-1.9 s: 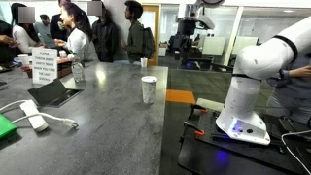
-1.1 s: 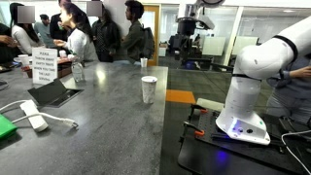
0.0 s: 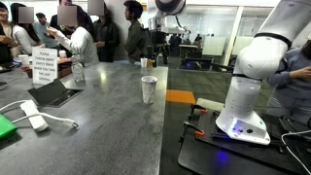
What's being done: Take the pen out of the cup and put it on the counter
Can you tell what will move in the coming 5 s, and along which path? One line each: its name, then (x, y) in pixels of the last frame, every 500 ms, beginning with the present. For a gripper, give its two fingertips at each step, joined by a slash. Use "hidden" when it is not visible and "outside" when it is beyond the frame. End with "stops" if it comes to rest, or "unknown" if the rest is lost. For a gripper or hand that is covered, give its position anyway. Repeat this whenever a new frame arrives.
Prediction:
gripper: (165, 64)/(155, 67) (160, 70)/(153, 72) (156, 75)/(149, 77) (155, 79)/(150, 81) (154, 79)/(149, 81) (154, 81)/(149, 83) (154, 83)/(150, 84) (151, 84)/(148, 85) (151, 84)/(148, 85) stops

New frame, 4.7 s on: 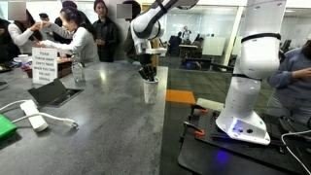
pen with blue cap: (151, 89) (151, 89) (151, 89) (151, 89) (151, 89) (151, 89) (151, 89) (151, 87) (152, 81) (150, 69) (147, 56)
gripper: (153, 84)/(150, 85) (153, 85)/(151, 85) (151, 84)/(151, 84) (153, 82)/(151, 82) (155, 81)/(150, 83) (155, 84)/(152, 85) (154, 84)/(152, 85) (153, 82)/(152, 83) (153, 76)/(151, 76) (155, 62)/(153, 62) (149, 50)/(147, 51)

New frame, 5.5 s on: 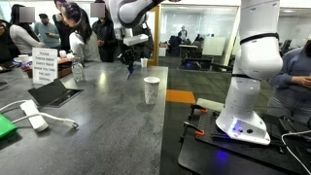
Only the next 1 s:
pen with blue cap: (130, 73) (126, 80) (117, 95)
gripper: (132, 69)/(129, 70) (128, 79)/(125, 80) (128, 72)/(119, 76)

